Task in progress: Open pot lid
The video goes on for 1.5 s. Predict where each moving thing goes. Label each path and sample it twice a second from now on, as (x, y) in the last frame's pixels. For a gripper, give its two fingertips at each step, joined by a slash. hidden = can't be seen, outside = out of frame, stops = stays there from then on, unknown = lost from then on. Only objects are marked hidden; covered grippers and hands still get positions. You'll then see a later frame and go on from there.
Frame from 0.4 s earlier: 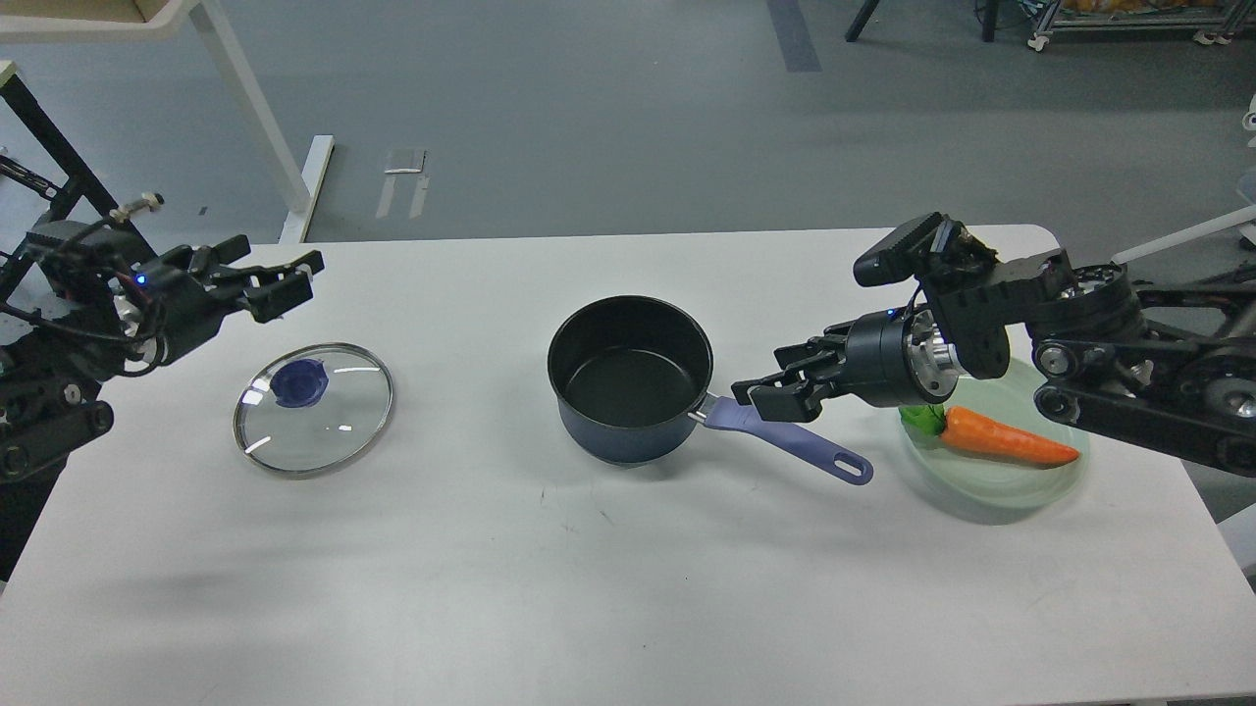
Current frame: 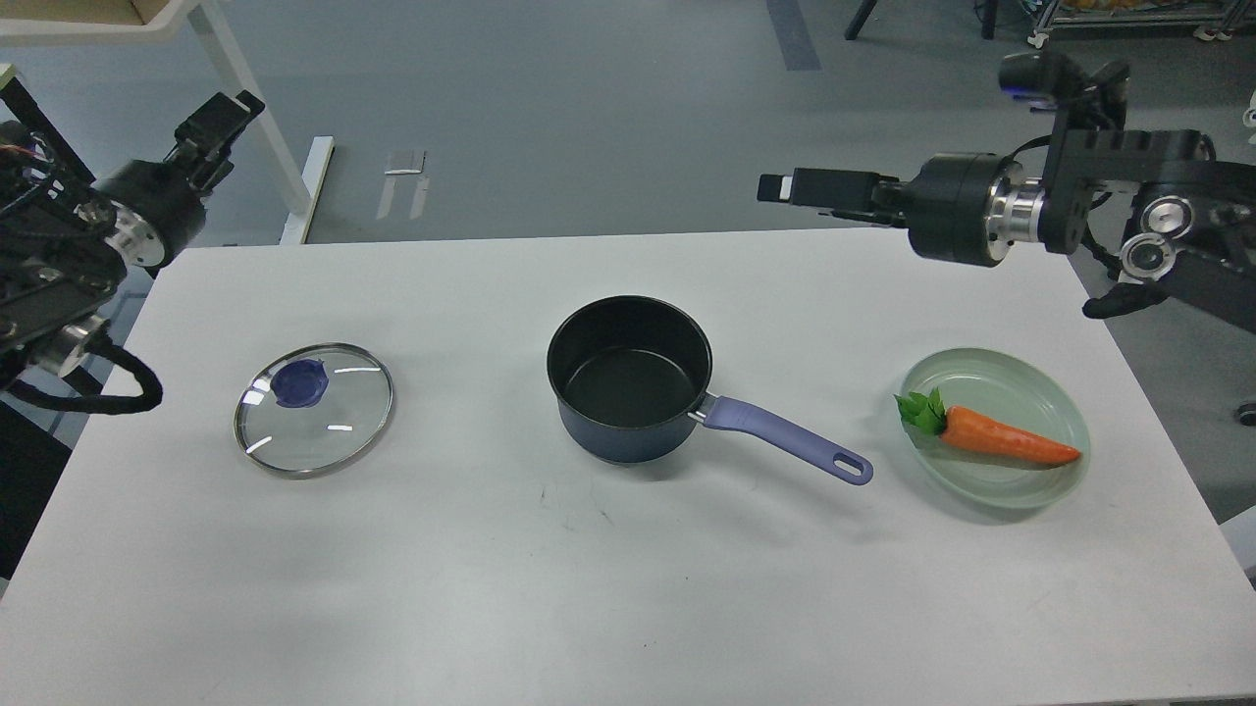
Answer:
robot's left gripper: (249, 95)/(222, 152) (312, 37)/(334, 117) (278, 57)/(338, 131) (274, 105)/(346, 166)
robot's right gripper: (766, 180)/(821, 196) outside/(992, 96) (1074, 36)/(989, 110) (1012, 97)/(922, 145)

